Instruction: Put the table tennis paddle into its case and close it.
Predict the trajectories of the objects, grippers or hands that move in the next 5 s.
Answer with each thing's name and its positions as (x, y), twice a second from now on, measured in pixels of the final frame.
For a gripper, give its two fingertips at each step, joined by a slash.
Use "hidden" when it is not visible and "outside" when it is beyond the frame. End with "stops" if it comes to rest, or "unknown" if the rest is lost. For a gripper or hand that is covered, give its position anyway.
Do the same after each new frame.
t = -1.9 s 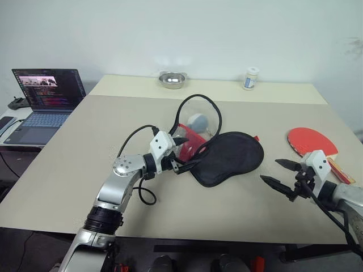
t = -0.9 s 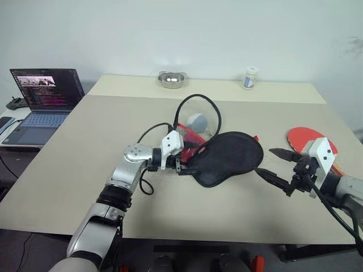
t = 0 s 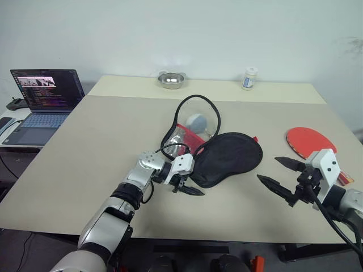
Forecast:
red and black paddle case: (211, 146) (211, 146) (211, 146) (212, 146) (217, 145) (221, 144) (227, 144) stops
left gripper: (205, 194)/(200, 175) (222, 188)/(218, 179) (225, 185)/(220, 177) (216, 189)/(211, 169) (226, 184)/(222, 171) (235, 179)/(232, 172) (249, 179)/(247, 175) (230, 170)/(226, 155) (207, 159)/(202, 142) (202, 159)/(197, 143) (201, 160)/(197, 144)
right gripper: (257, 175)/(275, 158) (263, 172)/(282, 156) (265, 173)/(284, 157) (261, 182)/(277, 164) (264, 182)/(280, 163) (267, 182)/(284, 163) (271, 180)/(288, 161) (273, 175)/(292, 161) (250, 168)/(265, 160) (240, 166)/(251, 160) (236, 163)/(244, 159)

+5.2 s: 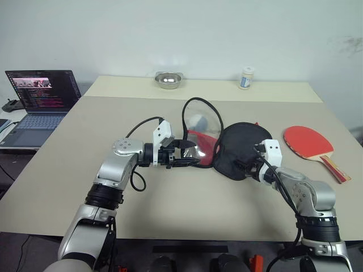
red and black paddle case: (226, 143) (231, 144) (238, 154) (239, 155) (238, 155) (236, 155) (234, 155) stops
red table tennis paddle: (313, 149) (317, 150) (317, 150) (317, 150) (315, 149) (313, 147) (309, 145) (307, 144) (303, 137) (280, 122) (257, 136)
blue and white plush zipper charm: (197, 124) (202, 125) (203, 129) (204, 129) (202, 129) (200, 129) (197, 129) stops
left gripper: (201, 161)/(197, 144) (203, 164)/(199, 148) (205, 166)/(201, 150) (207, 167)/(204, 150) (209, 164)/(206, 147) (212, 161)/(208, 144) (212, 159)/(208, 142) (210, 158)/(205, 141) (209, 156)/(205, 139) (206, 152)/(201, 135) (205, 151)/(200, 134)
right gripper: (235, 162)/(241, 159) (242, 170)/(245, 166) (262, 174)/(265, 171) (265, 167)/(284, 160) (284, 166)/(300, 160) (302, 165)/(316, 159) (310, 163)/(322, 156) (306, 159)/(316, 153) (306, 152)/(310, 150) (283, 140)/(288, 138) (258, 151)/(263, 149)

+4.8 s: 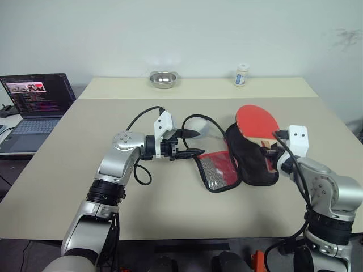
red and black paddle case: (232, 154) (232, 154) (232, 154) (234, 154) (257, 148) (254, 152) (255, 152) (250, 152) (232, 154) (200, 168) (207, 178)
red table tennis paddle: (259, 131) (253, 142) (251, 145) (253, 146) (256, 147) (254, 146) (255, 146) (249, 146) (230, 148) (200, 161) (206, 169)
blue and white plush zipper charm: (197, 128) (197, 128) (197, 128) (199, 127) (203, 127) (200, 127) (201, 127) (197, 128) (188, 128) (170, 131) (169, 138)
left gripper: (205, 151)/(200, 134) (205, 151)/(200, 134) (190, 152)/(184, 136) (191, 154)/(188, 149) (251, 141)/(250, 138) (225, 148)/(223, 146) (208, 148)/(207, 146) (201, 144)/(201, 142) (194, 147)/(194, 144) (197, 152)/(196, 150) (198, 157)/(198, 155)
right gripper: (260, 149)/(266, 147) (253, 154)/(259, 152) (240, 152)/(259, 144) (256, 161)/(272, 142) (273, 169)/(288, 149) (271, 165)/(289, 154) (270, 156)/(291, 151) (260, 158)/(269, 155) (239, 163)/(241, 161) (208, 175)/(211, 172) (217, 185)/(220, 182)

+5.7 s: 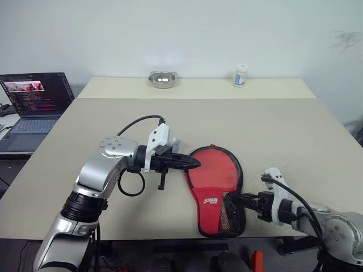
blue and white plush zipper charm: (168, 147) (168, 147) (168, 147) (169, 149) (169, 151) (172, 150) (186, 138) (211, 130) (231, 142) (244, 143) (243, 133)
left gripper: (201, 165)/(200, 163) (187, 154)/(185, 150) (169, 142)/(166, 133) (172, 147)/(168, 137) (175, 152)/(169, 140) (177, 148)/(172, 140) (190, 136)/(186, 132) (214, 131)/(211, 127) (234, 142)/(232, 137) (250, 147)/(243, 132) (240, 140)/(226, 123)
right gripper: (230, 198)/(233, 195) (217, 190)/(227, 180) (198, 180)/(210, 163) (197, 181)/(210, 164) (196, 182)/(210, 165) (197, 183)/(211, 166) (199, 185)/(213, 167) (199, 188)/(212, 170) (198, 190)/(211, 172) (198, 191)/(212, 173) (214, 181)/(230, 164)

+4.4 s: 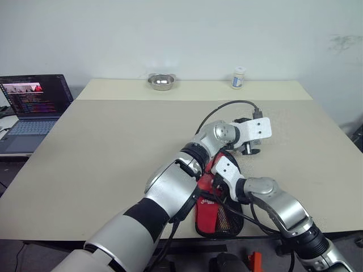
red and black paddle case: (216, 190) (216, 190) (216, 190) (216, 191) (217, 191) (217, 191) (222, 194) (226, 198) stops
red table tennis paddle: (214, 181) (214, 181) (214, 181) (214, 182) (215, 182) (216, 182) (220, 185) (225, 188) stops
blue and white plush zipper charm: (244, 145) (243, 133) (243, 132) (242, 132) (242, 132) (240, 131) (257, 170) (274, 208) (283, 247) (270, 256) (237, 259)
left gripper: (252, 151)/(247, 136) (242, 133)/(228, 116) (231, 169)/(220, 149) (233, 172)/(221, 152) (235, 176)/(223, 156) (237, 178)/(225, 158) (241, 181)/(230, 161) (246, 183)/(234, 163) (248, 185)/(237, 165) (246, 185)/(235, 165) (238, 182)/(226, 162)
right gripper: (196, 191)/(210, 173) (204, 189)/(220, 172) (254, 148)/(273, 135) (248, 141)/(262, 132) (242, 134)/(250, 128) (237, 127)/(240, 125) (254, 166)/(259, 162) (271, 205)/(277, 199) (280, 246)/(287, 237) (274, 251)/(282, 235) (263, 217)/(268, 190)

